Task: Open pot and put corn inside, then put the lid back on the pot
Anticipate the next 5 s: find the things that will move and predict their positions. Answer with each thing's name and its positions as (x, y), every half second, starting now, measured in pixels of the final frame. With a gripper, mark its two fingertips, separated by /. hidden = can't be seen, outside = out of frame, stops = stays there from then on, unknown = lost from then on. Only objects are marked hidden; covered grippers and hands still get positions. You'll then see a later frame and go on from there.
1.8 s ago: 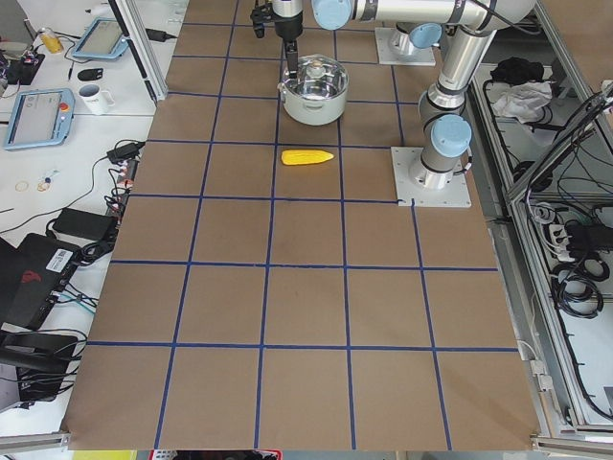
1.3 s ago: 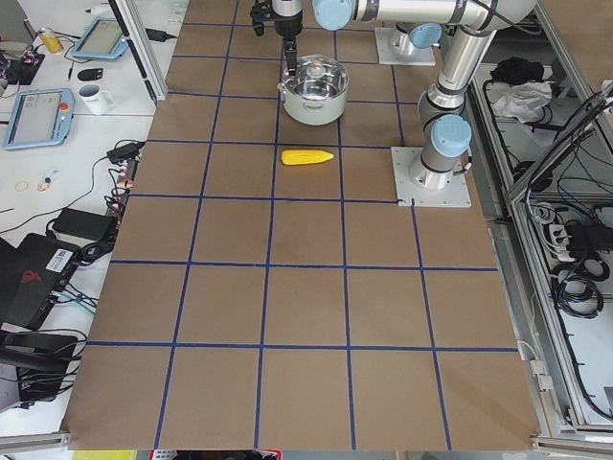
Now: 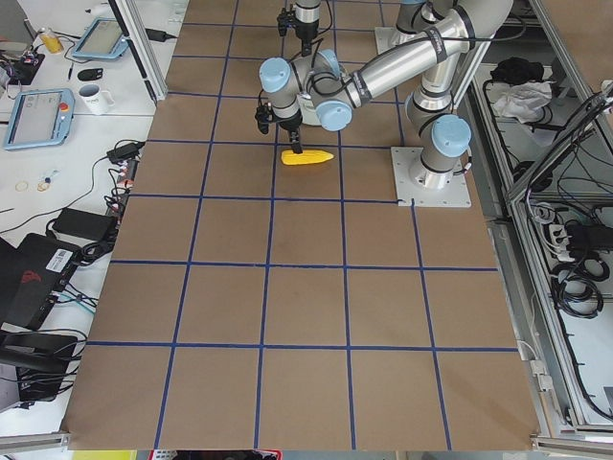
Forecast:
yellow corn cob: (306, 157) (306, 157) (306, 157) (306, 157) (305, 154) (300, 123) (295, 92) (297, 80) (301, 71) (309, 69) (314, 73)
robot's left gripper: (300, 153)/(297, 132) (297, 162)/(294, 142) (301, 166)/(297, 147) (305, 168)/(300, 152) (304, 163)/(301, 155) (300, 143)/(298, 136) (290, 101)/(288, 93) (288, 75)/(288, 67) (297, 79)/(296, 72) (305, 76)/(304, 70) (311, 80)/(310, 74)
robot's right gripper: (304, 73)/(305, 57) (311, 76)/(312, 60) (312, 76)/(313, 64) (312, 75)/(313, 66) (313, 60)/(313, 52) (301, 22)/(301, 14) outside outside stops

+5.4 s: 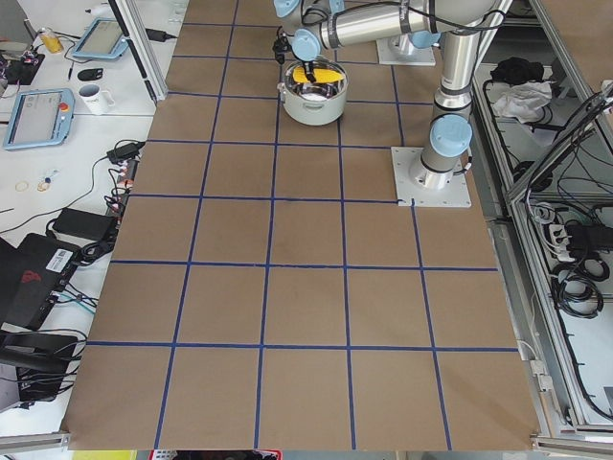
yellow corn cob: (317, 76) (315, 88) (314, 94) stops
glass pot lid: hidden hidden hidden hidden (315, 59) (316, 64) (317, 71) (318, 76) stops
robot's left gripper: (314, 82)/(312, 76) (314, 85)/(310, 71) (313, 82)/(308, 64) (297, 66)/(295, 45) (283, 71)/(278, 49) (275, 70)/(271, 49) stops
robot's right gripper: outside outside outside (306, 18)/(306, 10) (309, 44)/(310, 35) (312, 65)/(313, 56) (314, 72)/(316, 63) stops

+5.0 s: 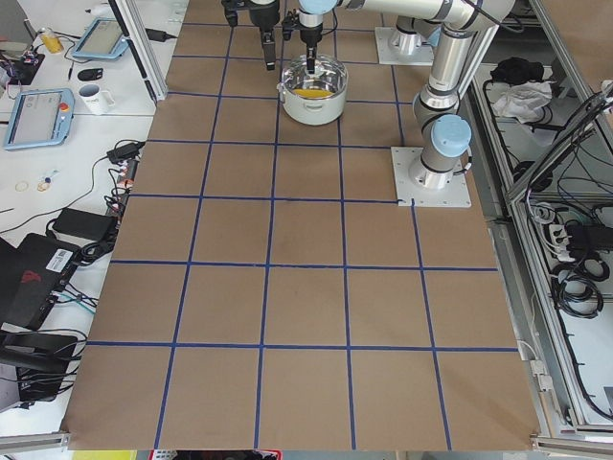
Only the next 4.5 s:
robot's right gripper: (311, 74)/(312, 65) (311, 74)/(312, 65) (311, 75)/(312, 66) (312, 75)/(313, 67) (312, 76)/(313, 62) (307, 52)/(310, 37) outside outside stops

